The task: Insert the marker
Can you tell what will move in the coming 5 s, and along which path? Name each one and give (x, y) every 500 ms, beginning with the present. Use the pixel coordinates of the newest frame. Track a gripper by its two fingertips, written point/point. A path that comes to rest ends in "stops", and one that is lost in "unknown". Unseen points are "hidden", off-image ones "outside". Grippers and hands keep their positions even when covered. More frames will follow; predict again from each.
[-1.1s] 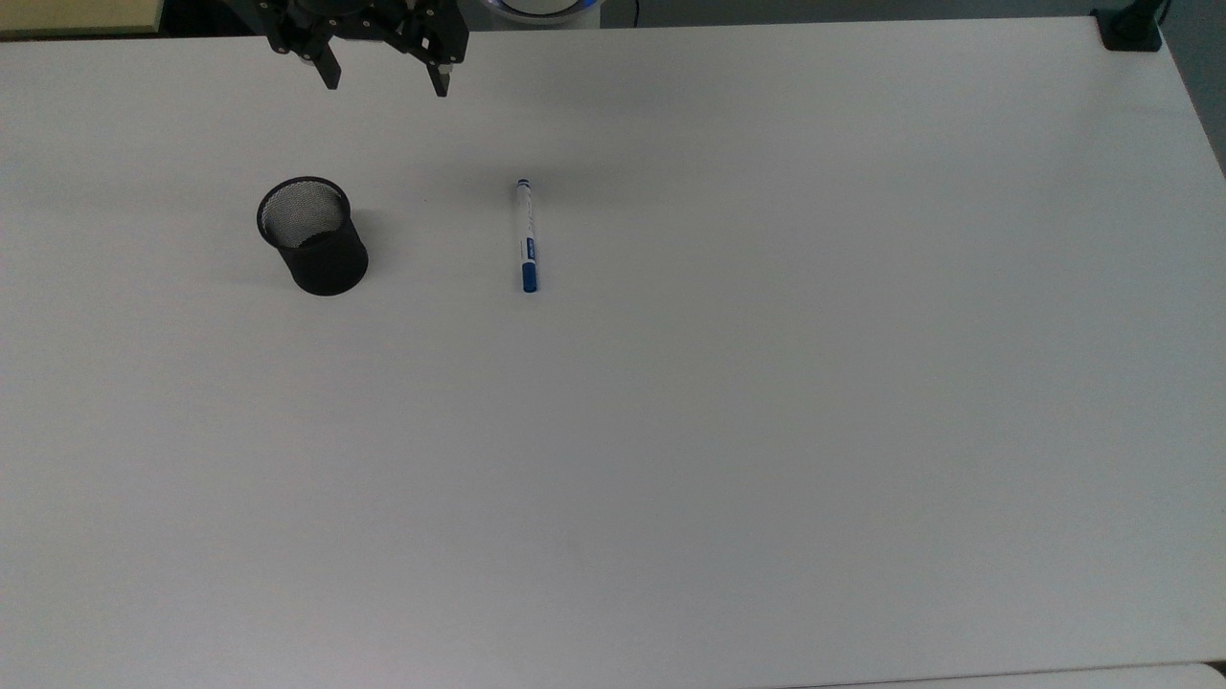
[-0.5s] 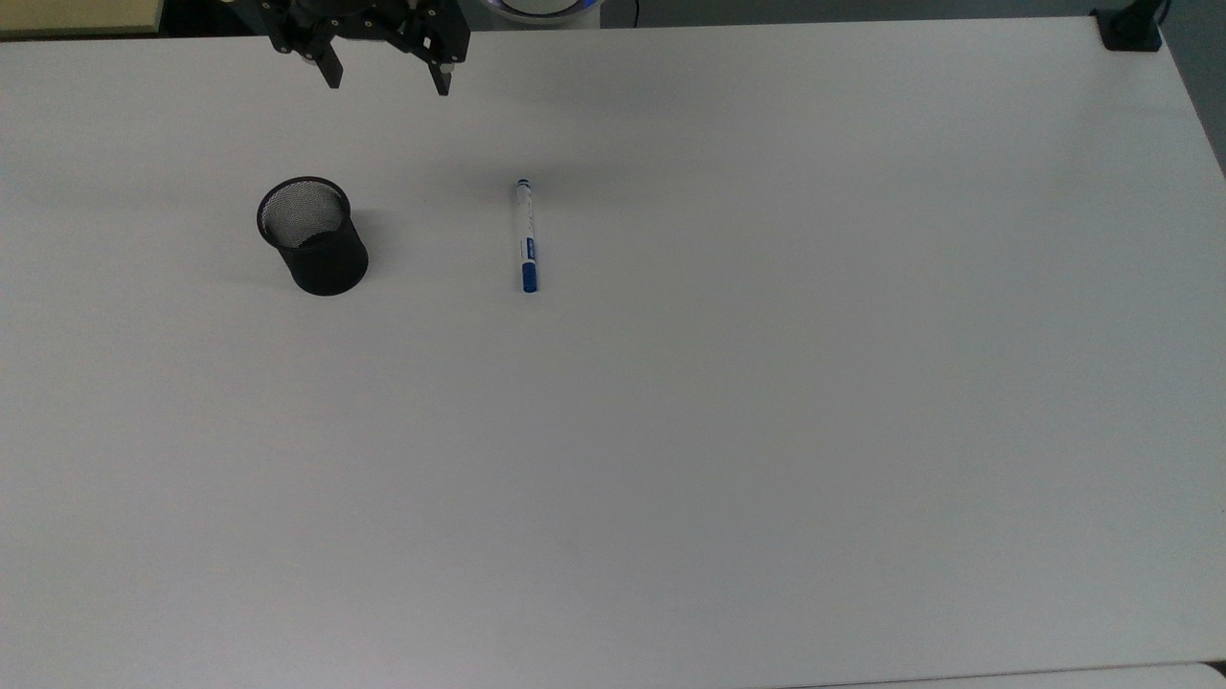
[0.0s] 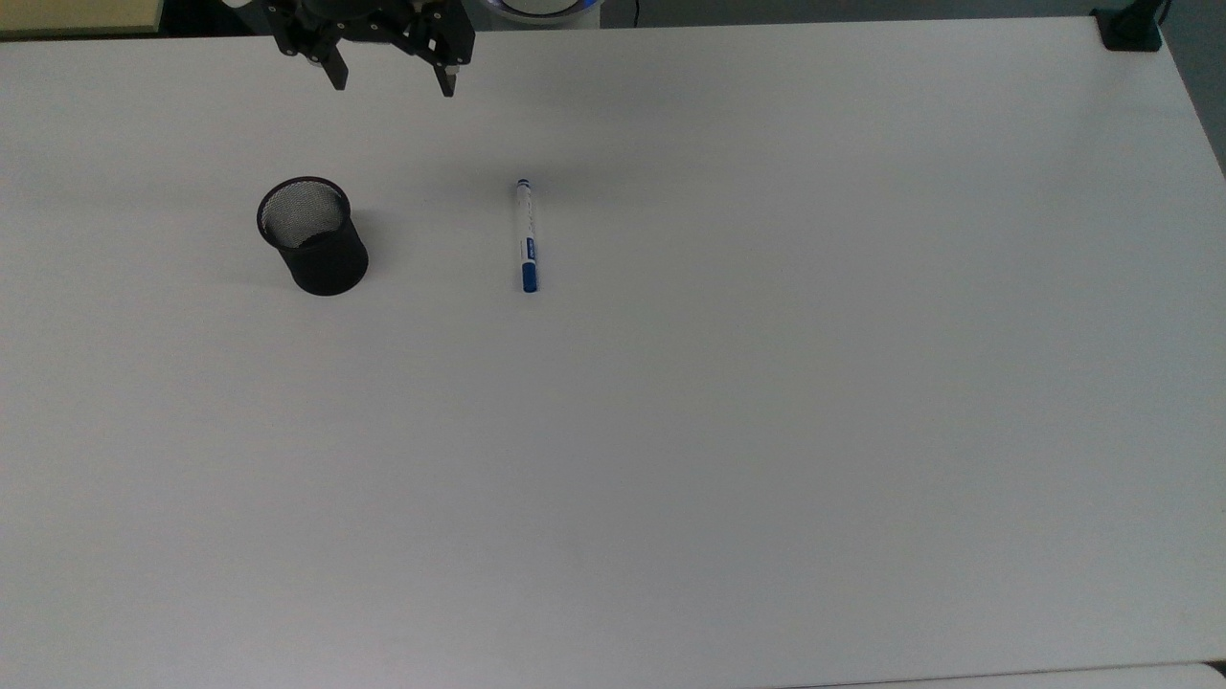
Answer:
white marker with blue cap: (527, 237) (527, 237) (527, 237) (527, 237) (527, 237) (527, 237) (528, 237) (528, 237) (507, 232) (439, 214) (323, 196)
gripper: (347, 86)/(445, 90) (376, 96)/(471, 98) (431, 158)/(518, 156) (459, 238)/(537, 235) (481, 248)/(540, 244) (501, 254)/(554, 250) (519, 275)/(546, 273) (524, 275)/(537, 274) (503, 275)/(517, 275) (447, 250)/(463, 250) (289, 218)/(306, 221)

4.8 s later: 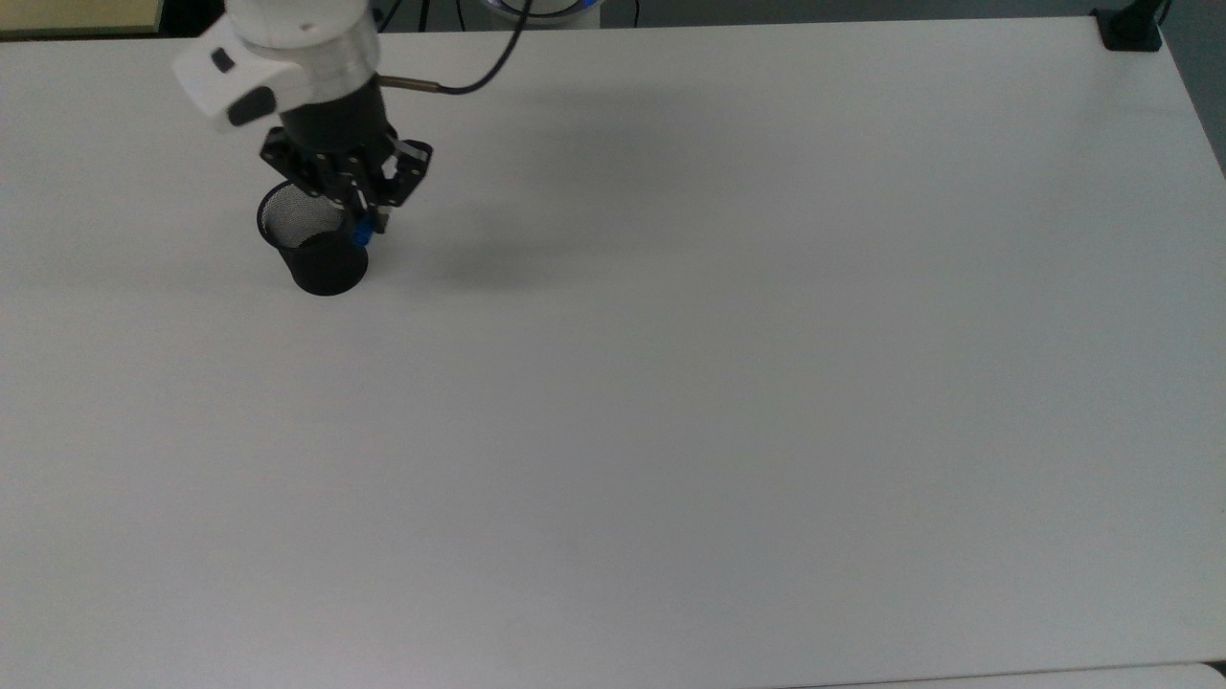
white marker with blue cap: (383, 199) (259, 192) (212, 194) (218, 222) (266, 243) (293, 246) (296, 238) stops
gripper: (358, 224)/(375, 225) (217, 219)/(234, 223) (181, 214)/(198, 218) (178, 248)/(194, 252) (242, 273)/(258, 276) (268, 278)/(288, 282) (236, 265)/(314, 281) (237, 236)/(321, 253) (335, 144)/(432, 150) (391, 90)/(491, 88) (354, 57)/(456, 58)

